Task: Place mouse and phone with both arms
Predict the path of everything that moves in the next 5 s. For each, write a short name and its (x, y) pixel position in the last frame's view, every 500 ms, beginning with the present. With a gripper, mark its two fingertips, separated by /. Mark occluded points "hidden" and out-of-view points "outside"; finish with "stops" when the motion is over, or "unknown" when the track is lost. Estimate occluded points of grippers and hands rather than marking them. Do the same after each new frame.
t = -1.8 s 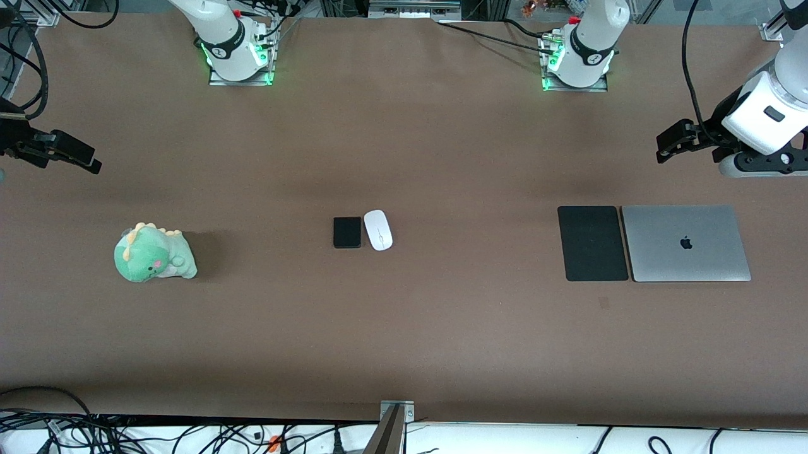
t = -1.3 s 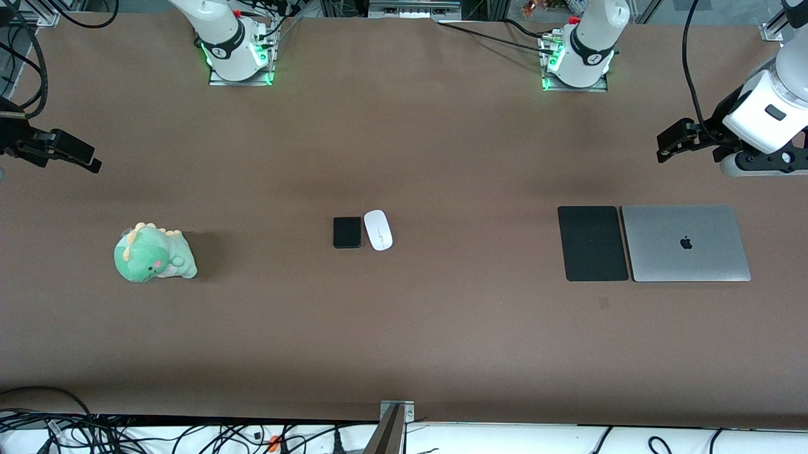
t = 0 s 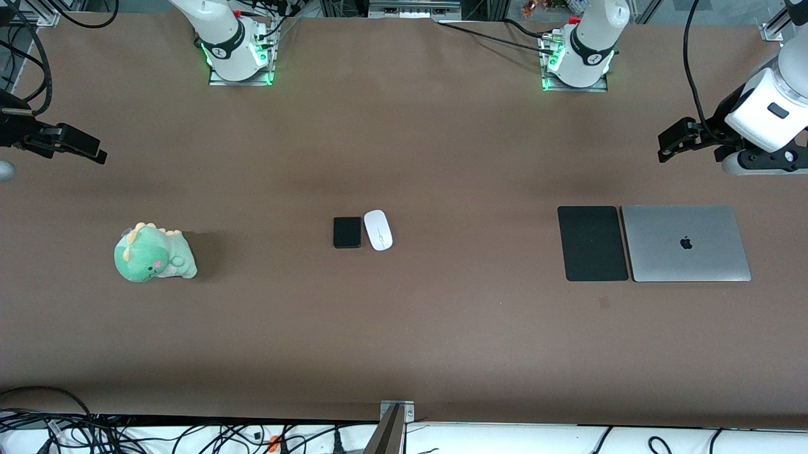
robot's left gripper: (661, 157)/(713, 156) (660, 157)/(712, 156) (658, 157)/(710, 156) (657, 156)/(709, 156) (655, 156)/(707, 156) (593, 162)/(641, 160) (494, 190)/(536, 182) (408, 212)/(441, 199) (372, 220)/(402, 204) (363, 226)/(391, 211) (363, 228)/(391, 214)
robot's right gripper: (55, 154)/(102, 159) (59, 149)/(106, 154) (63, 148)/(109, 153) (68, 149)/(115, 154) (68, 149)/(115, 153) (68, 149)/(115, 154) (68, 152)/(115, 156) (70, 158)/(116, 162) (90, 176)/(135, 179) (110, 189)/(154, 191) (110, 189)/(153, 192)

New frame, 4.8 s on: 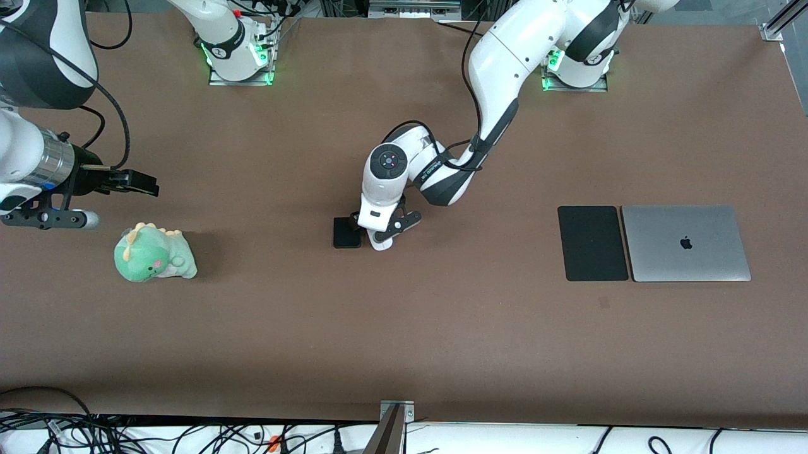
white computer mouse: (377, 230) (380, 231) (382, 233) (425, 234) (499, 236) (573, 238) (600, 240) stops
small black phone: (347, 232) (347, 232) (347, 232) (347, 232) (347, 232) (347, 232) (347, 232) (348, 232) (346, 233) (330, 239) (310, 244)
robot's left gripper: (360, 225)/(388, 210) (366, 231)/(394, 218) (371, 230)/(390, 222) (392, 240)/(413, 234) (479, 256)/(502, 256) (566, 237)/(589, 240) (590, 236)/(611, 239) (583, 239)/(615, 240) (607, 246)/(645, 249) (642, 187)/(693, 192) (658, 167)/(712, 171)
robot's right gripper: (111, 189)/(154, 191) (108, 189)/(152, 192) (108, 189)/(152, 192) (104, 190)/(148, 193) (166, 207)/(207, 211) (273, 237)/(310, 242) (322, 248)/(357, 248) (332, 241)/(364, 239) (330, 238)/(362, 236) (332, 236)/(358, 234) (276, 259)/(304, 256)

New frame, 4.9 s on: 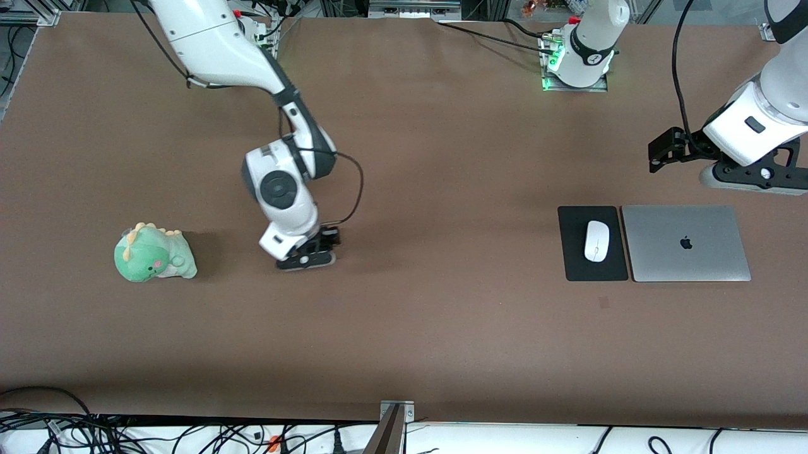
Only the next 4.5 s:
small black phone: (319, 242) (289, 248) (258, 253) (236, 257) stops
robot's left gripper: (653, 168)/(706, 173) (664, 165)/(718, 169) stops
robot's right gripper: (301, 251)/(328, 247) (229, 267)/(257, 264) (220, 265)/(246, 262) (218, 264)/(249, 260) (210, 270)/(243, 266) (170, 251)/(205, 247) (123, 202)/(161, 198) (53, 153)/(100, 152) (44, 151)/(94, 150) (33, 167)/(85, 167)

